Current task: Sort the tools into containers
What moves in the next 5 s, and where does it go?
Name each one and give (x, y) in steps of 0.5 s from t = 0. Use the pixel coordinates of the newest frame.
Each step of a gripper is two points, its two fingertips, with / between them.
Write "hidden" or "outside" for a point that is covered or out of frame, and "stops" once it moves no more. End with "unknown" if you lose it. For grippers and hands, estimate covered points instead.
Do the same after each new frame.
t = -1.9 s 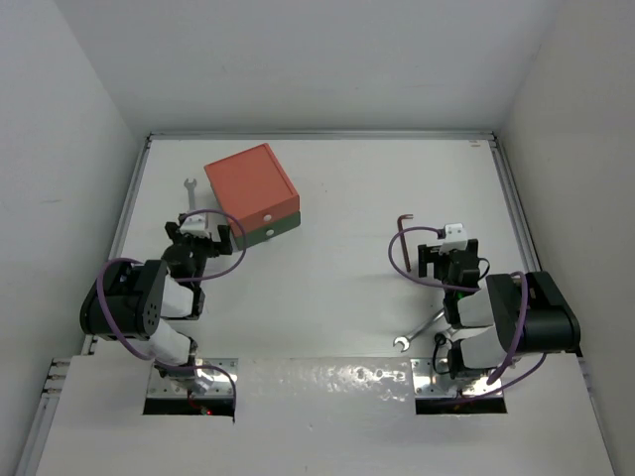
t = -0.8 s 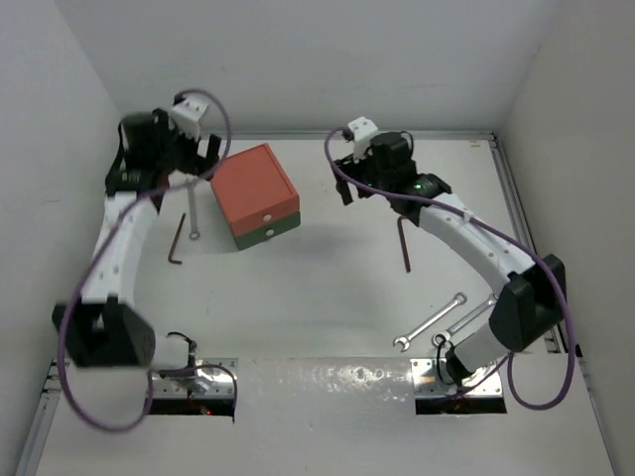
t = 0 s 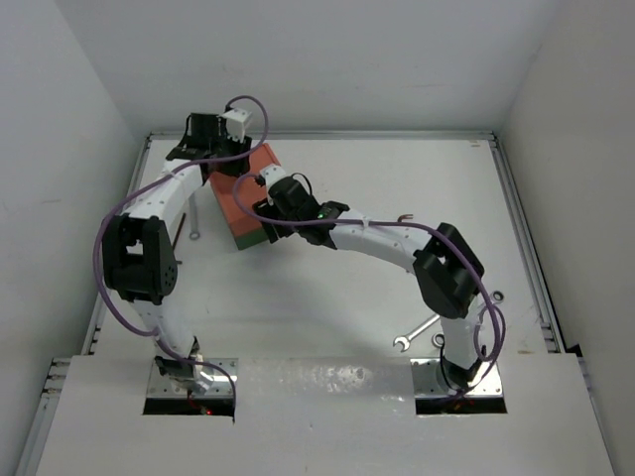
red drawer: (256, 196) (256, 196) (256, 196) (256, 196) (256, 196) (256, 196) (259, 206) (265, 221) stops
robot's left gripper: (240, 164)/(249, 167) (239, 163)/(246, 165) (243, 164)/(249, 166) (244, 164)/(251, 166) (244, 164)/(251, 166) (244, 164)/(251, 165) (246, 162)/(252, 163) (246, 159)/(252, 161) (245, 157)/(253, 159) (166, 108)/(191, 108) (158, 236)/(177, 235)
robot's right gripper: (266, 228)/(284, 216) (263, 216)/(276, 209) (260, 220)/(272, 214) (260, 217)/(271, 211) (260, 219)/(269, 214) (261, 217)/(266, 214) (266, 225)/(270, 223) (279, 258)/(280, 258) (284, 269)/(294, 256) (336, 217)/(367, 199) (346, 231)/(374, 216)

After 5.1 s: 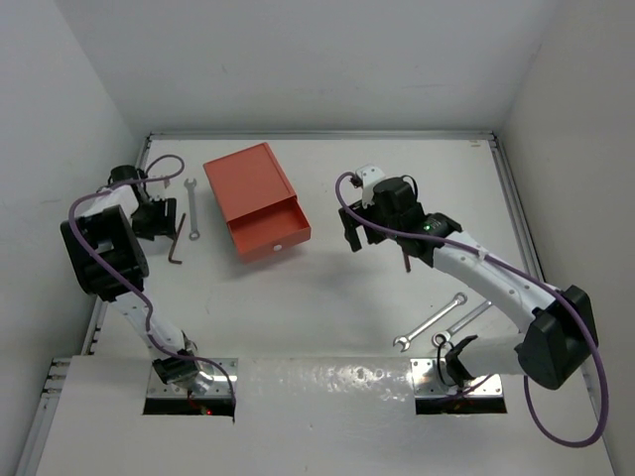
thin brown hex key: (177, 240) (176, 240) (172, 231) (181, 188) (279, 138) (278, 190) (271, 214) (270, 223) (271, 228) stops
thick brown hex key: (404, 241) (404, 241) (404, 241) (404, 241) (404, 241) (404, 241) (404, 241) (404, 241) (404, 241) (401, 242) (388, 242)
robot's left gripper: (160, 239)/(177, 238) (172, 242)/(180, 243) (175, 239)/(175, 239) (169, 191)/(169, 191) (282, 145)/(282, 145) (279, 194)/(279, 194) (272, 217)/(272, 217) (267, 220)/(269, 222) (271, 178)/(276, 183) (231, 156)/(238, 158) (231, 171)/(237, 173)
robot's right gripper: (346, 234)/(374, 219) (349, 240)/(377, 226) (353, 238)/(381, 224) (353, 237)/(381, 224) (358, 240)/(388, 229) (365, 243)/(395, 233) (367, 243)/(397, 233) (367, 244)/(397, 234) (382, 240)/(400, 235) (385, 245)/(407, 240) (389, 242)/(389, 242)

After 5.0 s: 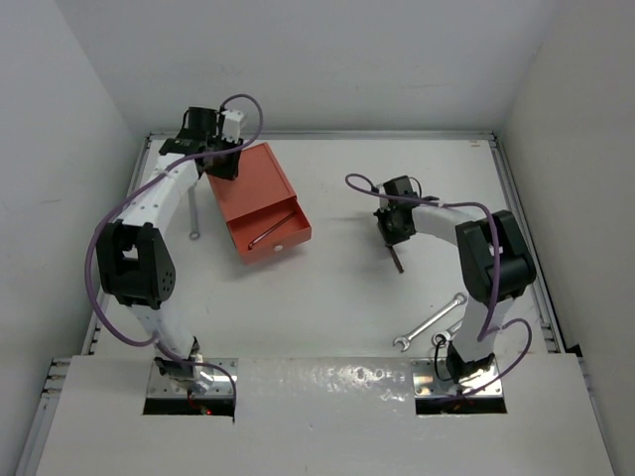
red drawer: (266, 224) (266, 224) (266, 224) (267, 226) (267, 226) (266, 223) (258, 203) (254, 193) stops
thick brown hex key: (390, 244) (328, 189) (267, 204) (265, 229) (266, 237) (264, 235) hidden hidden hidden hidden hidden
robot's right gripper: (389, 242)/(389, 242) (325, 186)/(325, 186) (264, 206)/(264, 206) (267, 228)/(270, 211) (265, 190)/(268, 185) (291, 260)/(291, 260) (272, 223)/(272, 223) (270, 217)/(270, 217) (265, 232)/(274, 228) (261, 229)/(271, 225) (262, 228)/(268, 226)

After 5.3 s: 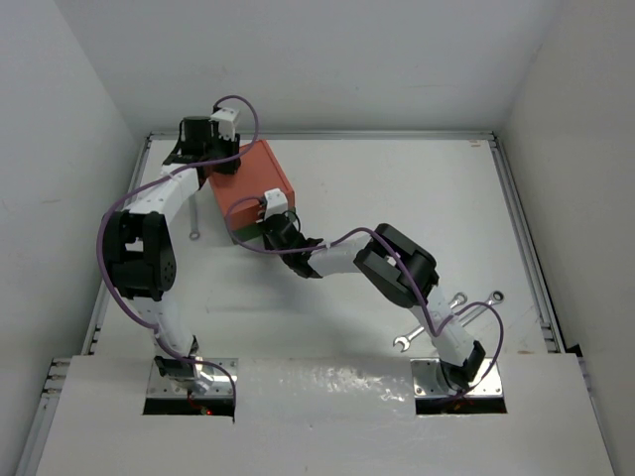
green drawer: (255, 208) (259, 219) (262, 226) (264, 229) (264, 229) (266, 233) (270, 242) (275, 250) stops
robot's left gripper: (236, 162)/(242, 164) (236, 163)/(242, 164) (237, 161)/(242, 163) (236, 162)/(242, 163) (237, 161)/(242, 162) (237, 160)/(243, 162) (237, 160)/(243, 161) (235, 146)/(244, 147) (160, 157)/(181, 153) (189, 211)/(205, 209) (192, 209)/(193, 209)
robot's right gripper: (265, 226)/(266, 226) (268, 236)/(269, 235) (280, 270)/(280, 270) (259, 239)/(265, 233) (255, 238)/(258, 235) (255, 244)/(256, 243) (258, 263)/(258, 262) (229, 230)/(236, 222) (261, 209)/(283, 189) (305, 213)/(330, 195) (318, 207)/(346, 190)

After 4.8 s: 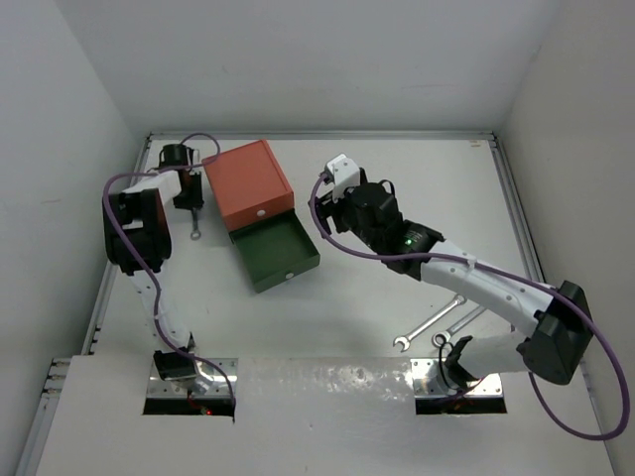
small silver wrench: (195, 208) (185, 216) (173, 181) (217, 143) (282, 207) (276, 238) (275, 243) (273, 246) (281, 250) stops
large silver wrench: (430, 322) (430, 322) (430, 322) (430, 322) (430, 322) (430, 322) (430, 322) (430, 322) (430, 322) (429, 322) (421, 306)
robot's left gripper: (194, 209)/(198, 209) (187, 214)/(188, 214) (174, 184)/(175, 184) (234, 123)/(235, 123) (283, 213)/(284, 213) (279, 237)/(280, 238) (275, 243)/(276, 243) (271, 240)/(278, 241) (278, 217)/(286, 219) (285, 195)/(293, 198) (285, 188)/(292, 191)
robot's right gripper: (314, 210)/(340, 192) (325, 206)/(354, 188) (325, 205)/(354, 188) (327, 206)/(356, 189) (338, 209)/(369, 193) (341, 209)/(371, 194) (342, 210)/(372, 195) (343, 214)/(375, 199) (419, 238)/(449, 247) (432, 298)/(455, 312) (431, 288)/(431, 288)

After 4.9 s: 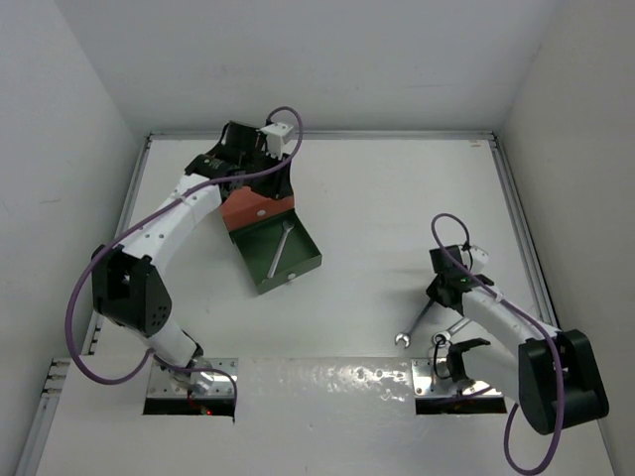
large silver wrench: (425, 310) (409, 292) (400, 288) (391, 269) (380, 237) (312, 201) (283, 225) (280, 249) (279, 257) stops
robot's left gripper: (285, 189)/(293, 193) (280, 186)/(287, 189) (277, 184)/(285, 188) (278, 185)/(286, 188) (277, 180)/(285, 184) (232, 156)/(241, 156) (230, 170)/(239, 171) (231, 171)/(240, 172) stops
robot's right gripper: (436, 295)/(436, 295) (413, 269)/(413, 269) (399, 262)/(399, 262) (391, 243)/(392, 243) (377, 217)/(378, 217) (302, 179)/(303, 179) (265, 218)/(266, 217) (265, 236)/(266, 233) (249, 227)/(257, 212) (413, 216)/(444, 227) (455, 304)/(476, 327)

